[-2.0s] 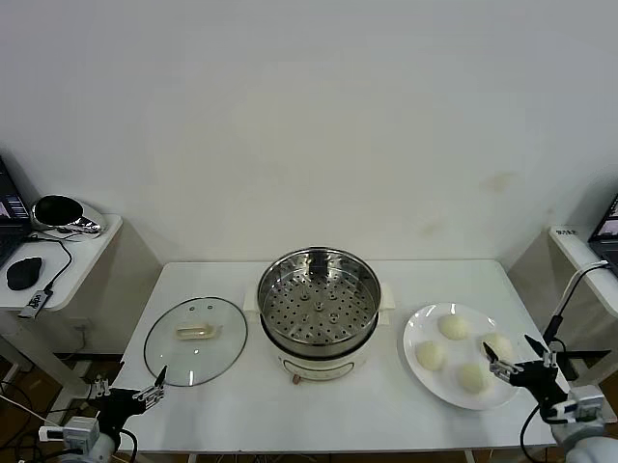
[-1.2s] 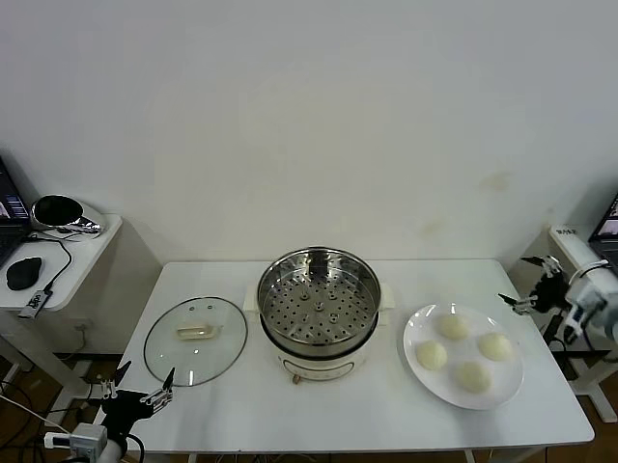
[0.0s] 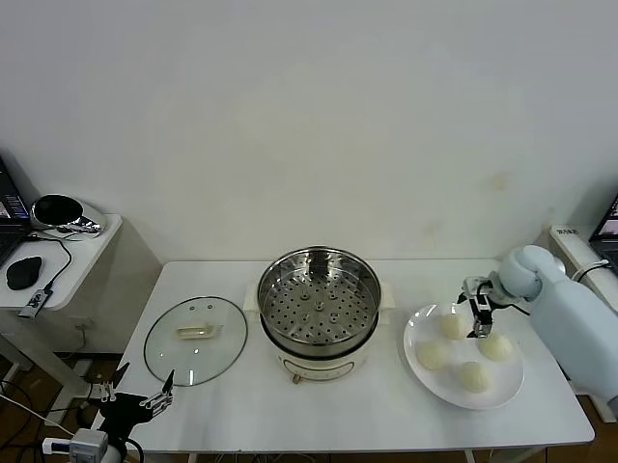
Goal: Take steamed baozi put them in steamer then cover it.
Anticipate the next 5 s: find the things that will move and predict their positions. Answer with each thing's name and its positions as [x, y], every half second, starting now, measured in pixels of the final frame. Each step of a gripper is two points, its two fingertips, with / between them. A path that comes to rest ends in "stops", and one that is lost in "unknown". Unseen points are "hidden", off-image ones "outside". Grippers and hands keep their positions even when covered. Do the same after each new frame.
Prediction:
white round baozi: [454, 326] [454, 326] [453, 326] [450, 323] [454, 304] [408, 249] [354, 228] [325, 236] [316, 252] [312, 270] [312, 275]
robot's right gripper: [457, 305]/[465, 337] [454, 306]/[461, 337] [454, 310]/[460, 339] [454, 311]/[457, 332] [448, 274]/[452, 296] [384, 220]/[393, 242] [330, 219]/[350, 233] [307, 232]/[330, 240] [305, 253]/[327, 259] [302, 270]/[323, 275] [305, 274]/[328, 279]

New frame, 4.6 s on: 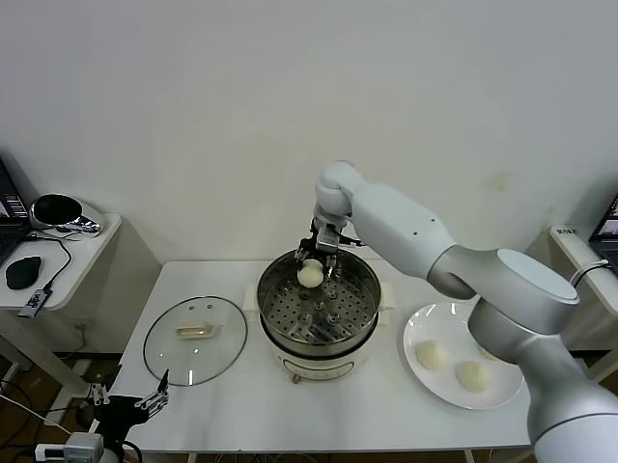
white round baozi: [431, 354] [431, 354] [431, 354] [431, 354] [431, 354] [431, 354] [431, 354] [431, 354] [431, 354] [431, 352] [434, 334]
robot's left gripper: [123, 363]/[169, 367] [125, 365]/[171, 369] [128, 367]/[173, 371] [135, 362]/[180, 367] [141, 362]/[186, 368] [145, 369]/[189, 375] [146, 373]/[190, 379] [146, 374]/[190, 380] [144, 375]/[188, 380] [144, 375]/[188, 381] [149, 366]/[193, 372]
robot's right gripper: [303, 271]/[325, 276] [303, 272]/[331, 279] [306, 251]/[337, 268] [369, 219]/[387, 252] [434, 259]/[443, 294] [442, 305]/[450, 339] [438, 328]/[447, 362] [430, 335]/[439, 368] [430, 339]/[438, 371] [431, 343]/[437, 366] [443, 324]/[448, 346]

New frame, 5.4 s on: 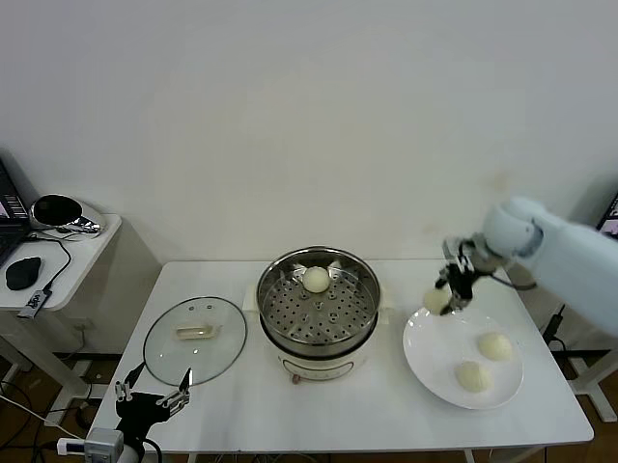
white round baozi: [437, 301] [388, 258] [328, 271] [299, 290] [286, 303] stops
robot's right gripper: [429, 276]/[434, 298] [371, 248]/[376, 269] [316, 265]/[322, 286] [291, 287]/[297, 307] [284, 291]/[291, 315] [293, 274]/[301, 306] [358, 247]/[368, 280] [431, 268]/[442, 303] [461, 312]/[474, 348] [473, 339]/[486, 374] [475, 357]/[488, 393]

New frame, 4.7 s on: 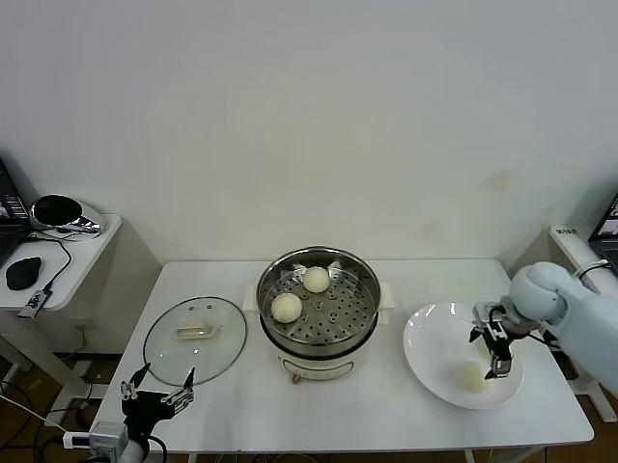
white round baozi: [473, 376] [473, 376] [473, 376] [474, 373] [476, 366] [438, 289] [377, 279] [326, 276] [320, 304] [322, 324] [322, 329]
robot's left gripper: [152, 361]/[195, 365] [153, 363]/[196, 368] [152, 365]/[196, 369] [153, 365]/[196, 369] [154, 361]/[197, 366] [147, 354]/[191, 358] [139, 351]/[185, 354] [135, 351]/[181, 352] [136, 351]/[182, 352] [139, 354]/[184, 355] [140, 356]/[185, 357]
robot's right gripper: [474, 348]/[487, 383] [474, 358]/[487, 394] [471, 360]/[482, 395] [473, 363]/[480, 390] [472, 347]/[478, 368] [423, 265]/[430, 286] [348, 249]/[365, 266] [308, 280]/[332, 285] [309, 312]/[333, 309] [312, 331]/[335, 326] [308, 331]/[338, 326]

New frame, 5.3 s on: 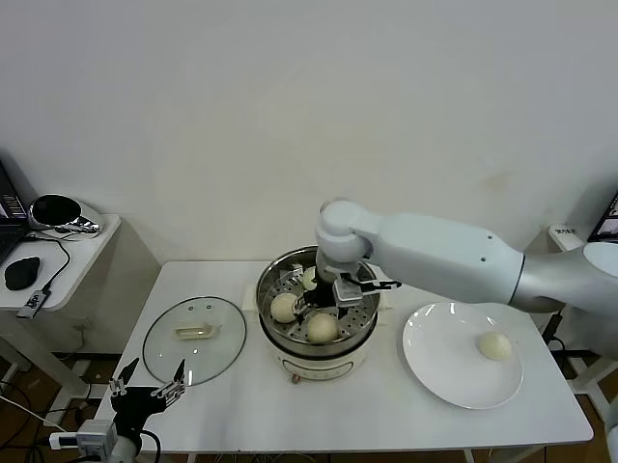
white round baozi: [495, 346] [495, 346] [495, 346] [495, 346] [495, 346] [495, 346] [495, 346] [495, 346] [494, 344] [491, 332] [453, 288]
robot's left gripper: [140, 355]/[185, 357] [146, 349]/[190, 352] [146, 350]/[191, 354] [145, 356]/[189, 361] [148, 360]/[192, 364] [148, 363]/[192, 368] [147, 365]/[190, 369] [147, 367]/[190, 371] [148, 368]/[191, 372] [149, 364]/[192, 368] [143, 353]/[187, 358]
robot's right gripper: [302, 317]/[340, 315] [346, 260]/[382, 283] [435, 255]/[449, 291] [467, 287]/[474, 321] [480, 309]/[489, 341] [486, 321]/[496, 353] [491, 327]/[502, 359] [492, 329]/[504, 360] [493, 332]/[502, 357] [492, 321]/[498, 343] [446, 270]/[451, 293]

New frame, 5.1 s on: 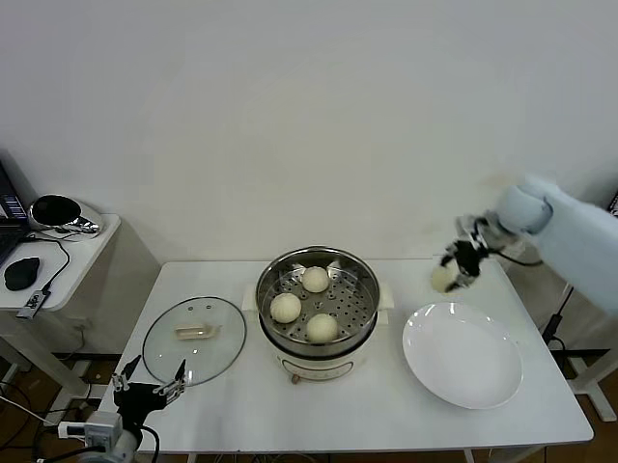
white round baozi: [444, 278] [385, 262] [347, 270] [343, 287] [345, 295] stops
robot's left gripper: [141, 352]/[185, 357] [135, 347]/[180, 351] [134, 345]/[179, 348] [136, 346]/[181, 349] [137, 347]/[181, 350] [142, 347]/[186, 350] [149, 345]/[192, 346] [147, 337]/[191, 339] [127, 315]/[169, 329] [159, 315]/[175, 336] [174, 318]/[182, 340]
robot's right gripper: [433, 261]/[439, 283] [377, 247]/[383, 270] [347, 263]/[353, 284] [346, 278]/[351, 300] [347, 279]/[353, 307] [356, 251]/[361, 284] [382, 199]/[369, 234] [435, 200]/[402, 221] [508, 289]/[470, 291] [528, 316]/[489, 312] [536, 324]/[497, 317]

